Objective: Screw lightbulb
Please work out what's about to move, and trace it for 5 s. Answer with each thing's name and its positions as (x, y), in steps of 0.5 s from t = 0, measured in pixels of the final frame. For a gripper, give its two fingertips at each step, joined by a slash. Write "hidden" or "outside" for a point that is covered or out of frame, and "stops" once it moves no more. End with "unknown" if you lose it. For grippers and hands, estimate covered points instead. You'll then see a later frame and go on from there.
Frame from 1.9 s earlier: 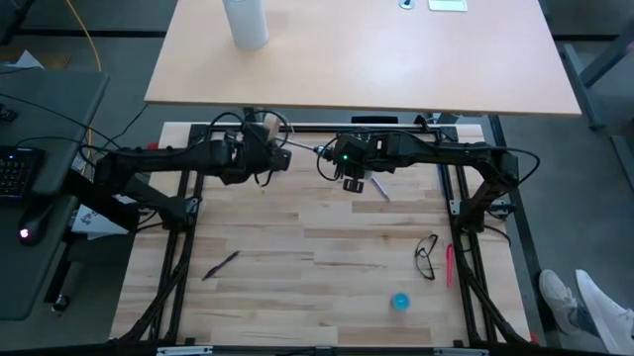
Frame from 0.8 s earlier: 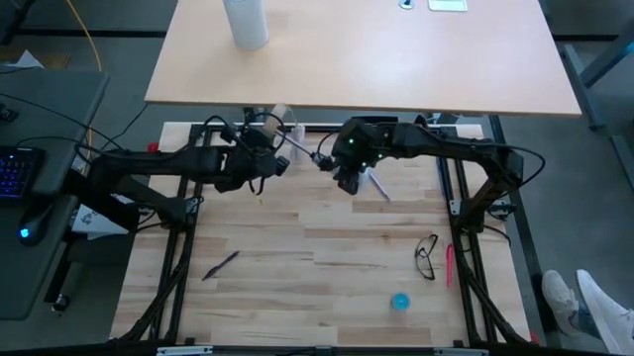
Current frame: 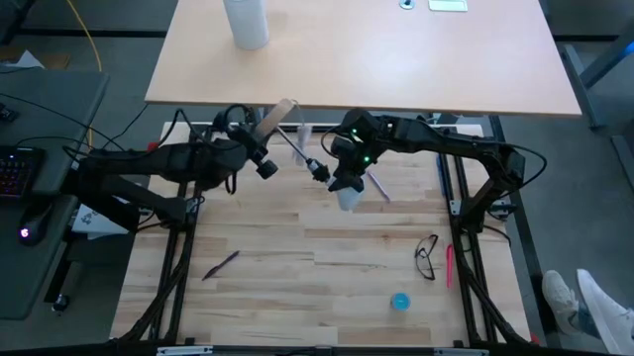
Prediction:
white lightbulb: (345, 194) (343, 185) (348, 188) (348, 191) (345, 189) (344, 188) (342, 195) (334, 211) (341, 220) (369, 219) (342, 106)
lamp with round wooden base: (288, 139) (283, 131) (288, 131) (294, 131) (293, 128) (292, 127) (293, 133) (295, 148) (300, 163) (309, 181) (305, 140)
robot's left gripper: (269, 129)/(275, 136) (264, 123)/(271, 129) (267, 126)/(274, 133) (279, 127)/(284, 135) (274, 121)/(279, 129) (273, 120)/(279, 131) (275, 123)/(279, 131) (276, 125)/(280, 134) (282, 146)/(285, 154) (285, 169)/(289, 172) (291, 155)/(294, 153)
robot's right gripper: (327, 188)/(327, 183) (325, 179)/(325, 175) (329, 177)/(329, 174) (333, 181)/(330, 179) (328, 177)/(325, 173) (328, 176)/(325, 173) (334, 181)/(331, 178) (332, 179)/(329, 173) (328, 168)/(326, 159) (351, 146)/(352, 134) (397, 125)/(403, 111)

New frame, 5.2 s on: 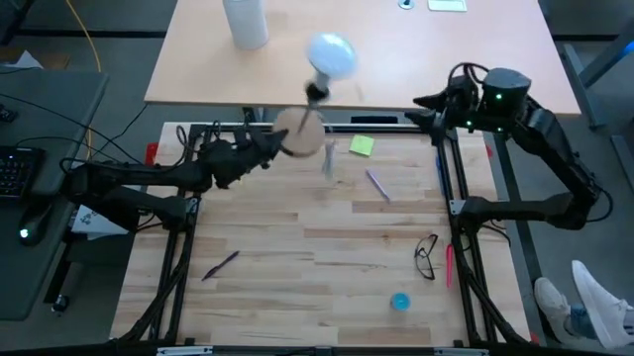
white lightbulb: (330, 57) (295, 8) (292, 5) (289, 2) (291, 2) (295, 1) (297, 4) (296, 8) (285, 18) (280, 20) (277, 19)
lamp with round wooden base: (302, 123) (300, 91) (300, 89) (300, 88) (302, 90) (306, 89) (307, 98) (304, 112) (301, 116) (295, 114) (286, 109)
robot's left gripper: (288, 135)/(288, 131) (290, 114)/(288, 109) (290, 110)/(288, 105) (291, 112)/(288, 106) (292, 115)/(289, 110) (293, 119)/(292, 111) (264, 106)/(270, 101) (292, 103)/(301, 113) (302, 105)/(311, 111) (307, 100)/(308, 101) (291, 88)/(292, 89)
robot's right gripper: (403, 113)/(410, 102) (342, 124)/(349, 104) (328, 119)/(331, 99) (323, 121)/(325, 102) (317, 117)/(319, 101) (320, 113)/(322, 104) (329, 112)/(332, 104) (318, 135)/(319, 126) (318, 140)/(319, 131) (318, 141)/(318, 132) (328, 148)/(333, 125)

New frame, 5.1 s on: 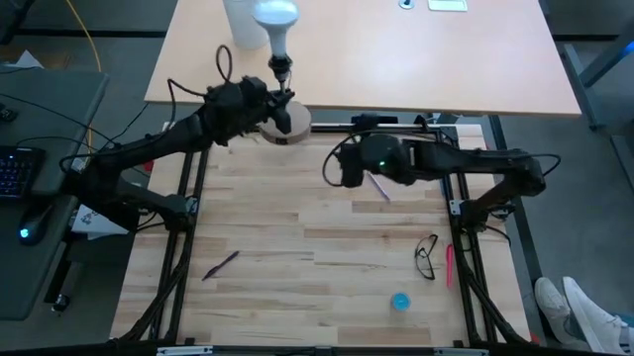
white lightbulb: (276, 19) (283, 98) (297, 136) (307, 155) (305, 175) stops
lamp with round wooden base: (284, 108) (294, 171) (301, 196) (306, 205) (307, 211) stops
robot's left gripper: (292, 93)/(293, 94) (300, 154)/(301, 154) (308, 185)/(309, 186) (313, 193)/(314, 194) (313, 198)/(318, 204) (304, 197)/(312, 208) (282, 181)/(290, 192) (259, 149)/(259, 150) (295, 158)/(295, 158) stops
robot's right gripper: (334, 150)/(341, 126) (377, 127)/(395, 106) (377, 118)/(397, 98) (376, 119)/(395, 99) (374, 118)/(392, 97) (368, 122)/(381, 105) (338, 137)/(338, 137) (326, 158)/(326, 158) (340, 186)/(340, 186) (341, 189)/(341, 189) (331, 177)/(331, 177)

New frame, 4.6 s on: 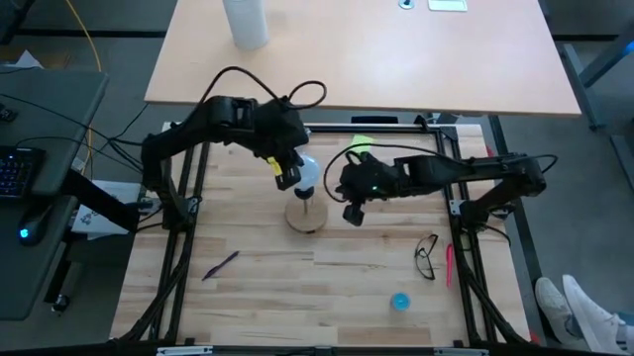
robot's left gripper: (300, 162)/(300, 162) (294, 158)/(294, 158) (275, 125)/(275, 125) (271, 116)/(271, 116) (277, 122)/(277, 122) (274, 128)/(274, 128) (277, 132)/(277, 132) (277, 131)/(277, 131) (282, 141)/(282, 141) (288, 157)/(288, 157) (287, 162)/(287, 162)
robot's right gripper: (337, 190)/(337, 190) (335, 173)/(335, 173) (358, 181)/(358, 181) (381, 189)/(381, 189) (386, 199)/(386, 199) (391, 205)/(391, 205) stops

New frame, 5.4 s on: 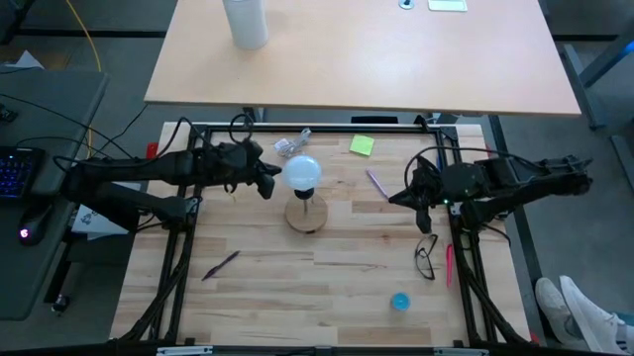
robot's left gripper: (280, 169)/(280, 169) (277, 182)/(277, 182) (286, 185)/(286, 185) (284, 175)/(284, 175) (282, 171)/(282, 171) (279, 184)/(279, 184) (285, 200)/(285, 200) (279, 177)/(279, 177) (277, 176)/(277, 176) (301, 195)/(301, 195) (301, 189)/(301, 189)
robot's right gripper: (389, 199)/(389, 199) (372, 177)/(372, 177) (329, 148)/(329, 148) (324, 140)/(324, 140) (335, 96)/(335, 96) (324, 151)/(324, 151) (323, 154)/(323, 154) (329, 154)/(329, 154) (313, 151)/(313, 151) (307, 151)/(307, 151) (306, 155)/(306, 155)

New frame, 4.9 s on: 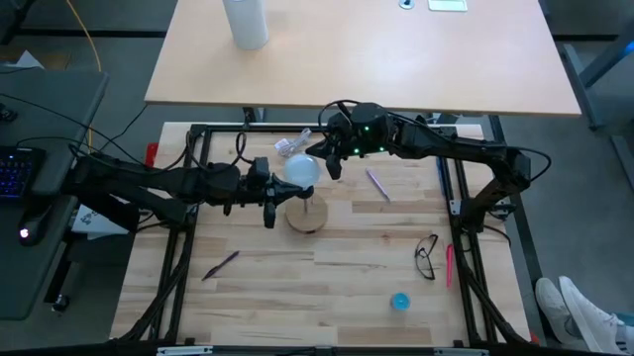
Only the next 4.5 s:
robot's left gripper: (302, 189)/(302, 189) (296, 187)/(296, 187) (288, 181)/(288, 181) (272, 179)/(272, 179) (279, 198)/(279, 198) (303, 202)/(303, 202) (300, 195)/(300, 195) (284, 183)/(284, 183) (263, 171)/(263, 171) (274, 195)/(274, 195)
robot's right gripper: (306, 153)/(306, 153) (311, 160)/(311, 160) (315, 172)/(315, 172) (326, 187)/(326, 187) (318, 144)/(318, 144) (301, 149)/(301, 149) (299, 159)/(299, 159) (308, 167)/(308, 167) (321, 190)/(321, 190) (311, 140)/(311, 140)

